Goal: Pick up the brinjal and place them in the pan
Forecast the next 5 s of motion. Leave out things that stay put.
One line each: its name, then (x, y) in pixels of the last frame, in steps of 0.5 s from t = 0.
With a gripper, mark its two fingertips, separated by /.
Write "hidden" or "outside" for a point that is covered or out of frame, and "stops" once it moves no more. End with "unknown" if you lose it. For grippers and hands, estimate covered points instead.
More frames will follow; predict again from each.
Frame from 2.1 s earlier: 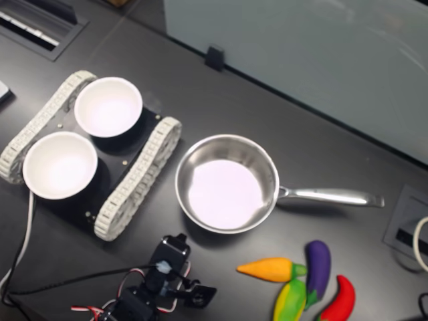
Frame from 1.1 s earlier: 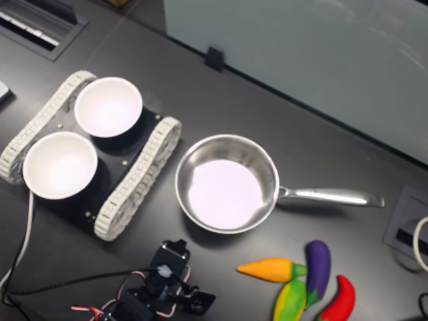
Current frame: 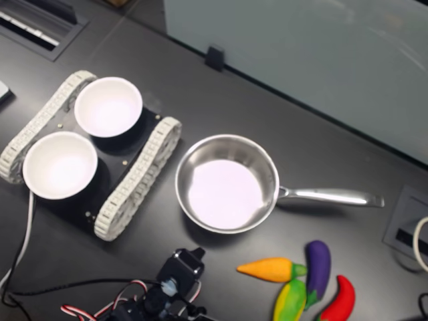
robot's right gripper: (202, 249)/(202, 250) (216, 255)/(215, 256) (242, 263)/(241, 264) (260, 271)/(259, 271) (279, 276)/(273, 277) (305, 281)/(284, 283) (319, 279)/(288, 282) (341, 284)/(306, 287) (350, 291)/(313, 294) (357, 294)/(317, 295) (364, 290)/(321, 289)

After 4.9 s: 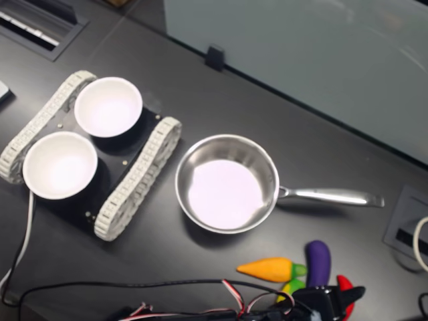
robot's right gripper: (366, 291)/(324, 290) (359, 288)/(316, 287) (359, 287)/(311, 285) (346, 278)/(300, 278) (346, 278)/(301, 277) (348, 278)/(304, 277) (335, 270)/(293, 270) (337, 273)/(298, 273) (335, 275)/(300, 274) (324, 275)/(300, 275) (314, 276)/(302, 276)

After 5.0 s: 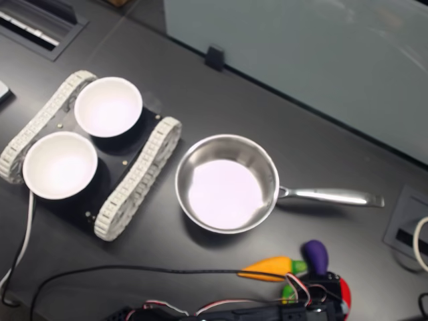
purple toy eggplant: (317, 270) (314, 273) (320, 282) (327, 287) (327, 273) (299, 240) (272, 205) (251, 179) (237, 169) (237, 169) (232, 168)
robot's right gripper: (314, 276)/(302, 276) (310, 278)/(303, 278) (312, 285)/(305, 285) (330, 293)/(322, 292) (336, 275)/(329, 275) (309, 243)/(302, 244) (280, 203)/(274, 205) (261, 173)/(256, 177) (246, 163)/(241, 168) (244, 165)/(240, 169) (237, 165)/(233, 170)

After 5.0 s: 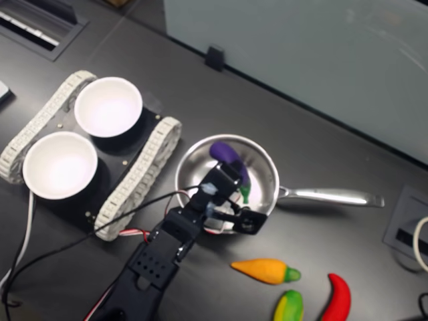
purple toy eggplant: (232, 168) (231, 167) (230, 166) (222, 177) (216, 185) stops
robot's right gripper: (237, 165)/(233, 170) (237, 165)/(232, 171) (241, 154)/(228, 172) (242, 134)/(217, 172) (243, 123)/(218, 163) (224, 142)/(216, 157) (199, 161)/(198, 162) (182, 188)/(182, 189) (180, 208)/(180, 209) (180, 219)/(180, 220) (179, 232)/(179, 233)

